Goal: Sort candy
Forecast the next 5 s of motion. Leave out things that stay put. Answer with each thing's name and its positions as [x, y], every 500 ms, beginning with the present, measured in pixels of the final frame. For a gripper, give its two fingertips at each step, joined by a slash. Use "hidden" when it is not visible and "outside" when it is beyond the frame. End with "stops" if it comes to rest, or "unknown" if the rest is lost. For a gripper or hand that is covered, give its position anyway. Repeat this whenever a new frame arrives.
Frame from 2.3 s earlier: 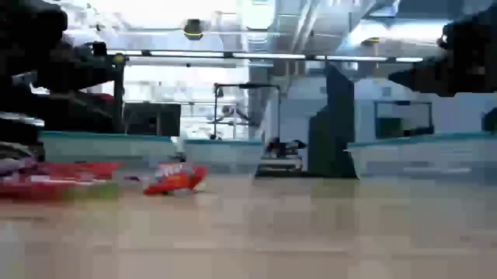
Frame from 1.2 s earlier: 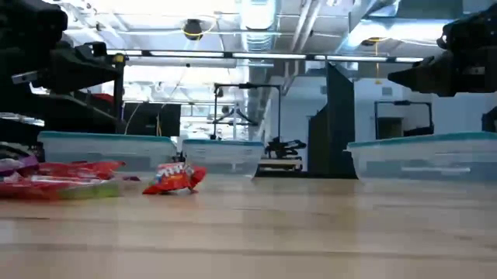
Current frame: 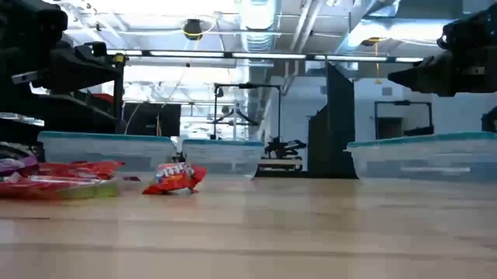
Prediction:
clear container with teal-rimmed lid: [429, 158] [429, 158] [429, 158] [429, 158] [429, 158] [429, 158] [429, 158] [397, 158] [374, 158] [370, 158] [352, 158]
robot's left gripper: [117, 72]/[117, 72] [117, 72]/[117, 72] [117, 72]/[117, 72] [117, 72]/[117, 72] [117, 72]/[117, 72] [117, 72]/[117, 72] [117, 72]/[117, 72] [117, 72]/[117, 72] [132, 40]/[132, 40] [215, 28]/[215, 28] [269, 77]/[269, 77]
robot's right gripper: [388, 82]/[388, 82] [388, 82]/[388, 82] [388, 82]/[388, 82] [388, 82]/[388, 82] [383, 52]/[383, 52] [385, 42]/[385, 42] [388, 118]/[388, 118] [362, 148]/[362, 148] [306, 107]/[306, 107] [356, 77]/[356, 77] [362, 138]/[362, 138]

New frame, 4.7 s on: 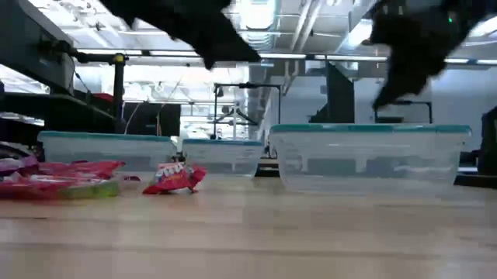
clear container with teal-rimmed lid: [370, 158] [329, 158] [284, 158] [281, 158] [266, 156] [274, 156] [277, 155] [272, 156] [269, 153] [267, 150] [265, 150]
red Skittles packet: [175, 178] [175, 178] [175, 178] [173, 178] [163, 178] stops
robot's left gripper: [263, 53]/[263, 53] [264, 71]/[264, 71] [290, 105]/[290, 105] [292, 142]/[292, 142] [296, 103]/[296, 103] [244, 114]/[244, 114] [248, 139]/[248, 139] [275, 94]/[275, 94] [305, 124]/[305, 124] [303, 136]/[303, 136] [299, 140]/[299, 140]
robot's right gripper: [373, 113]/[373, 113] [317, 133]/[317, 133] [355, 107]/[355, 107] [381, 161]/[381, 161] [372, 135]/[371, 142] [329, 125]/[334, 132] [343, 129]/[344, 142] [372, 98]/[366, 113] [383, 130]/[378, 142] [346, 155]/[343, 166] [327, 131]/[323, 139]

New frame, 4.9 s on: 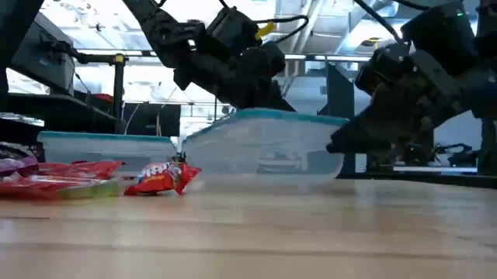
clear container with teal-rimmed lid: [265, 148] [264, 156] [248, 154] [240, 155] [232, 155] [230, 155] [247, 157] [257, 157] [266, 157] [255, 155] [240, 155]
red Skittles packet: [163, 178] [163, 178] [152, 178] stops
robot's left gripper: [300, 138]/[300, 138] [293, 149]/[293, 149] [282, 73]/[282, 73] [206, 134]/[206, 134] [241, 72]/[241, 72] [202, 125]/[202, 125] [248, 95]/[248, 95] [265, 116]/[265, 116] [275, 138]/[275, 138] [274, 139]/[274, 139] [268, 144]/[268, 144]
robot's right gripper: [326, 134]/[322, 142] [338, 73]/[328, 88] [314, 62]/[309, 73] [278, 141]/[280, 145] [294, 103]/[295, 107] [280, 125]/[280, 130] [294, 91]/[295, 96] [353, 111]/[350, 128] [336, 154]/[337, 170] [316, 141]/[314, 158] [300, 117]/[291, 136]

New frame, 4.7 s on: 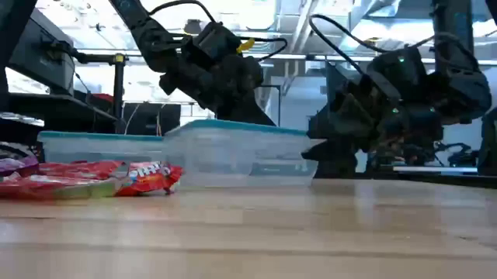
clear container with teal-rimmed lid: [242, 154] [237, 155] [232, 155] [239, 156] [260, 157] [282, 158] [287, 159] [281, 159] [276, 157] [270, 154] [269, 145]
clear container with teal-rimmed lid: [107, 155] [107, 155] [107, 155] [107, 155] [107, 155] [107, 155] [107, 155] [106, 155] [102, 155] [97, 155] [96, 155]
clear container with teal-rimmed lid: [222, 157] [220, 157] [218, 157] [217, 157] [217, 157] [217, 157] [217, 157] [215, 157] [208, 157] stops
robot's left gripper: [271, 141]/[271, 141] [266, 150]/[266, 150] [273, 86]/[273, 86] [189, 133]/[189, 133] [236, 85]/[236, 85] [263, 59]/[263, 59] [291, 96]/[291, 96] [300, 133]/[300, 133] [308, 134]/[308, 134] [305, 139]/[305, 139] [302, 146]/[302, 146]
robot's right gripper: [304, 131]/[298, 149] [318, 75]/[304, 98] [302, 61]/[294, 82] [263, 117]/[267, 125] [289, 115]/[292, 121] [338, 53]/[332, 78] [349, 118]/[349, 149] [330, 154]/[333, 172] [317, 131]/[320, 159] [288, 137]/[295, 162] [288, 136]/[293, 155]

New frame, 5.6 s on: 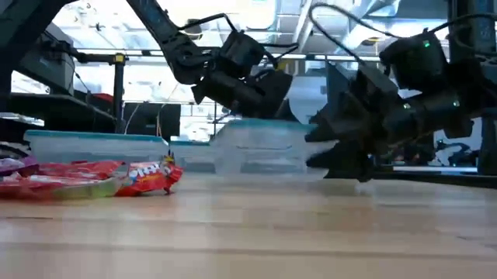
clear container with teal-rimmed lid: [271, 150] [271, 157] [283, 154] [295, 150] [304, 148] [298, 153] [289, 155] [278, 156] [275, 157] [276, 156] [283, 157]
robot's left gripper: [306, 144]/[306, 144] [306, 145]/[306, 145] [309, 153]/[309, 153] [315, 152]/[315, 152] [295, 84]/[295, 84] [272, 143]/[272, 143] [283, 139]/[283, 139] [299, 110]/[299, 110] [297, 142]/[297, 142] [305, 139]/[305, 139] [313, 167]/[313, 167]
robot's right gripper: [303, 141]/[304, 162] [307, 132]/[309, 156] [284, 123]/[287, 146] [314, 140]/[315, 168] [347, 90]/[341, 124] [346, 119]/[348, 144] [336, 128]/[342, 147] [392, 63]/[384, 100] [353, 130]/[356, 156] [340, 140]/[339, 163] [323, 131]/[321, 156]

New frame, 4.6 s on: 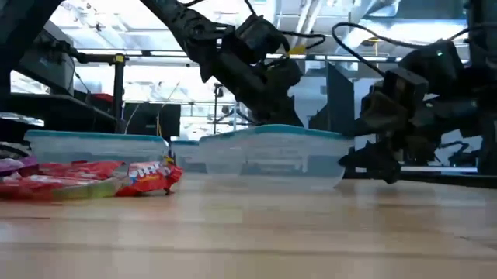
clear container with teal-rimmed lid: [276, 156] [285, 157] [295, 157] [299, 156] [299, 157] [299, 157] [306, 158] [313, 158] [320, 158] [317, 157] [315, 156]
robot's left gripper: [309, 139]/[309, 139] [315, 167]/[315, 167] [318, 166]/[318, 166] [321, 154]/[321, 154] [287, 95]/[287, 95] [247, 140]/[247, 140] [285, 105]/[285, 105] [296, 104]/[296, 104] [314, 141]/[314, 141] [317, 145]/[317, 145] [313, 149]/[313, 149]
robot's right gripper: [337, 136]/[335, 160] [319, 131]/[319, 156] [303, 118]/[304, 146] [315, 118]/[313, 148] [338, 46]/[322, 86] [313, 119]/[319, 124] [314, 117]/[319, 118] [371, 77]/[374, 101] [369, 137]/[378, 164] [361, 132]/[367, 158] [349, 116]/[349, 145]

